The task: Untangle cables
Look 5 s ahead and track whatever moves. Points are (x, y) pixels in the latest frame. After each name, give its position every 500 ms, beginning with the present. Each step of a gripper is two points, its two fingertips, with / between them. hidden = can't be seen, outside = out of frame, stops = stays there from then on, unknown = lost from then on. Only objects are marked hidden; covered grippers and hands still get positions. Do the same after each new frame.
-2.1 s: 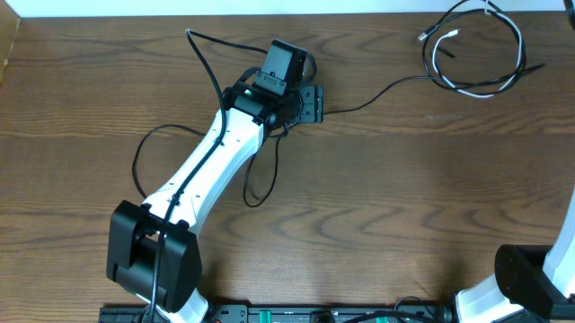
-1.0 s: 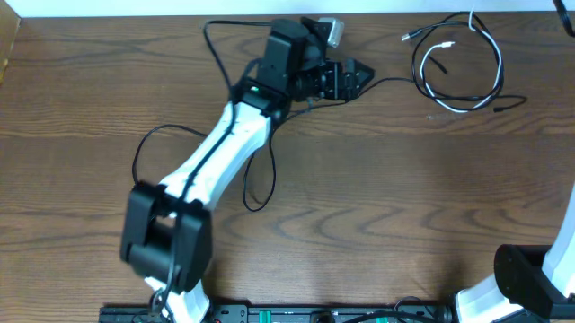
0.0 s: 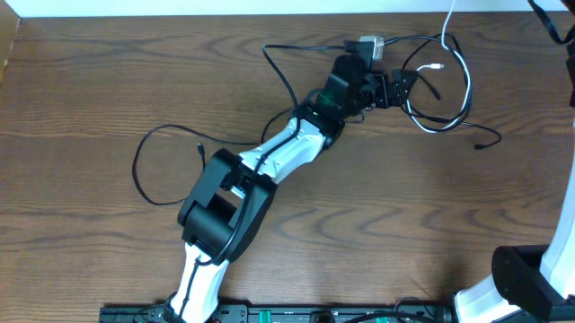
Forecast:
white USB cable: (444, 81) (419, 78) (394, 74) (372, 76) (365, 98) (362, 109) (364, 104) (343, 100) (332, 102) (325, 106) (322, 109)
long black cable: (283, 133) (255, 138) (227, 144) (204, 152) (198, 173) (196, 185) (200, 184) (201, 182) (207, 181) (214, 180) (223, 178)
short black cable: (433, 79) (399, 84) (364, 90) (333, 96) (311, 106) (302, 107) (311, 93) (294, 95) (287, 98) (284, 99) (281, 100)
robot's left gripper: (383, 73)/(416, 75) (351, 107)/(381, 105) (294, 108)/(315, 106) (277, 111)/(281, 111) (291, 81)/(293, 81) (301, 80)/(303, 80) (310, 64)/(311, 64) (297, 53)/(298, 52) (290, 47)/(291, 47) (281, 43)/(281, 42) (279, 45)/(283, 39)
robot's right gripper: outside outside outside outside outside (475, 12)/(513, 12) (376, 48)/(398, 32) (334, 58)/(356, 48) (304, 76)/(321, 55) (288, 89)/(296, 68) (283, 65)/(283, 65)

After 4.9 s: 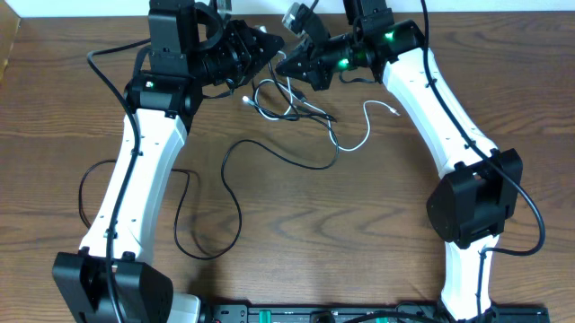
white USB cable: (319, 109) (336, 108) (352, 106) (367, 87) (383, 88) (377, 87) (377, 87) (379, 89) (380, 90) (376, 89) (367, 86)
long black cable: (219, 179) (238, 170) (257, 161) (261, 160) (268, 163) (268, 163) (268, 163) (268, 164) (270, 165) (264, 165) (252, 166)
short black cable: (282, 100) (274, 96) (267, 91) (251, 93) (266, 121) (283, 103) (283, 103) (286, 104) (289, 104) (286, 105) (279, 106)
robot's left gripper: (280, 43)/(282, 41) (268, 62)/(282, 51) (240, 80)/(241, 80) (189, 84)/(191, 84) (208, 90)/(235, 83) (282, 88)/(303, 84) (329, 81)/(350, 73) (335, 80)/(355, 68) (351, 81)/(369, 69) (361, 83)/(372, 77) (322, 74)/(323, 74)
robot's right gripper: (279, 69)/(279, 69) (329, 51)/(329, 51) (370, 20)/(370, 20) (432, 26)/(432, 26) (412, 33)/(412, 33) (397, 36)/(397, 36) (397, 37)/(397, 37) (397, 38)/(397, 38) (397, 39)/(397, 39) (398, 40)/(398, 40) (424, 39)/(424, 39)

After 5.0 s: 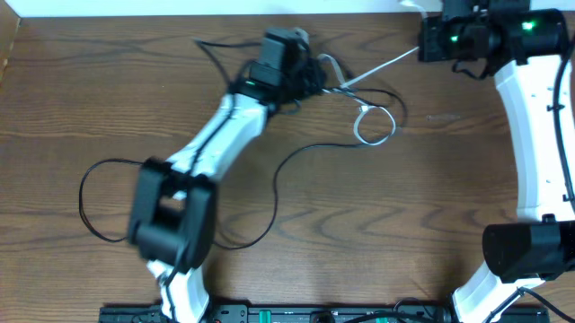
white USB cable: (367, 86) (307, 72) (298, 54) (253, 43) (211, 46) (168, 48) (169, 130) (178, 133) stops
long black cable: (252, 166) (221, 176) (214, 174) (203, 167) (194, 170) (186, 172) stops
short black cable: (279, 106) (262, 111) (257, 109) (246, 104) (245, 114) (244, 124) (244, 124) (244, 124) (241, 122) (322, 110) (438, 86)
robot's left gripper: (322, 74)/(323, 74) (299, 28)/(300, 28) outside outside outside outside (102, 49)/(103, 48) (113, 76)/(115, 75) stops
robot's right gripper: (424, 39)/(424, 39) (403, 49)/(437, 43) (370, 64)/(399, 46) (330, 68)/(356, 46) (297, 74)/(320, 54) (282, 99)/(301, 80) (278, 112)/(300, 96) (271, 118)/(295, 101) (282, 107)/(283, 106) (381, 87)/(381, 87) (532, 87)/(532, 87)

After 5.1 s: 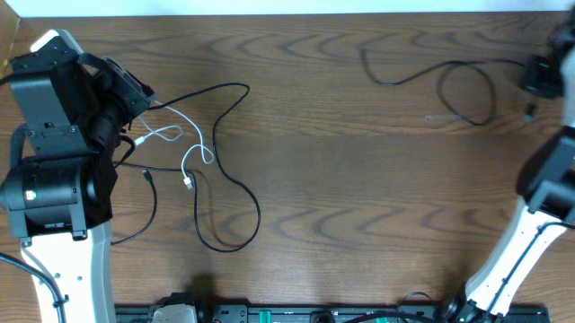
white USB cable: (179, 136) (180, 134) (179, 133) (181, 131) (189, 134) (208, 139) (221, 144) (235, 149) (239, 151) (240, 147) (269, 141)
long black cable: (187, 176) (187, 176) (187, 175) (187, 175) (191, 175) (197, 176) (201, 177) (206, 177) (207, 178) (207, 177) (212, 175)
short black cable: (454, 83) (522, 91) (538, 69) stops
robot's left gripper: (117, 78)/(118, 77) (121, 77)/(123, 76) (121, 72)/(123, 71) (126, 71)/(128, 69) (132, 72)/(134, 71) (196, 74)/(198, 74) (224, 77)/(225, 77) (246, 84)/(247, 83) (247, 84)/(249, 84) (248, 81)/(250, 81) (318, 83)/(339, 83)
robot's right gripper: (549, 94)/(549, 94) outside outside outside (546, 42)/outside (471, 58)/(487, 57) (460, 65)/(460, 65) (470, 77)/(470, 77) (533, 93)/(536, 93) (545, 102)/(550, 105) (510, 36)/(526, 39)

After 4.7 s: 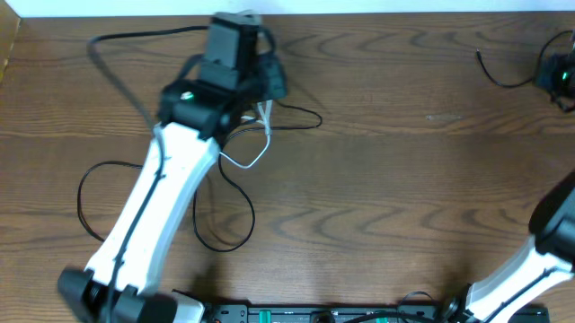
white USB cable: (249, 144) (287, 139) (284, 119) (284, 119) (284, 119) (284, 120) (284, 121) (282, 121) (277, 117) (270, 104) (247, 91)
long black cable: (208, 175) (216, 175) (223, 168) (223, 168) (223, 168) (223, 168) (223, 168) (223, 168) (223, 168) (224, 168) (231, 166)
robot's left gripper: (278, 70)/(279, 70) (317, 82)/(359, 87) (258, 86)/(302, 92) (217, 87)/(261, 85) (232, 82)/(274, 82) (291, 80)/(327, 89) (312, 78)/(340, 89) (317, 90)/(319, 90) (310, 72)/(311, 73) (296, 60)/(297, 60) (188, 16)/(190, 16)
robot's right gripper: (542, 63)/(551, 66) (465, 42)/(488, 45) (395, 55)/(419, 52) (323, 73)/(343, 71) (319, 73)/(344, 73) (363, 66)/(393, 68) (364, 71)/(394, 73) (353, 75)/(381, 74) (333, 77)/(357, 70) (337, 87)/(342, 85) (370, 90)/(370, 90)

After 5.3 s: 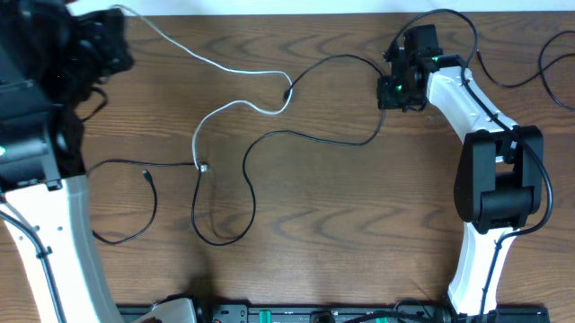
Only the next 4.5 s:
white USB cable: (218, 83) (97, 157) (149, 135) (210, 109) (214, 109) (214, 109) (214, 112) (265, 90) (293, 86) (295, 76)
long black cable: (241, 163) (253, 161) (256, 161) stops
robot's left gripper: (115, 14)/(117, 13) (17, 27)/(19, 26) outside outside outside outside outside outside (180, 29)/(207, 11) (185, 53)/(212, 37)
robot's right gripper: (383, 99)/(383, 99) (399, 103)/(399, 103) (368, 101)/(395, 97) (313, 70)/(333, 46) (258, 97)/(261, 63) (223, 126)/(222, 91) (196, 128)/(196, 128) (266, 63)/(266, 63) (316, 32)/(316, 32) (321, 22)/(321, 22)

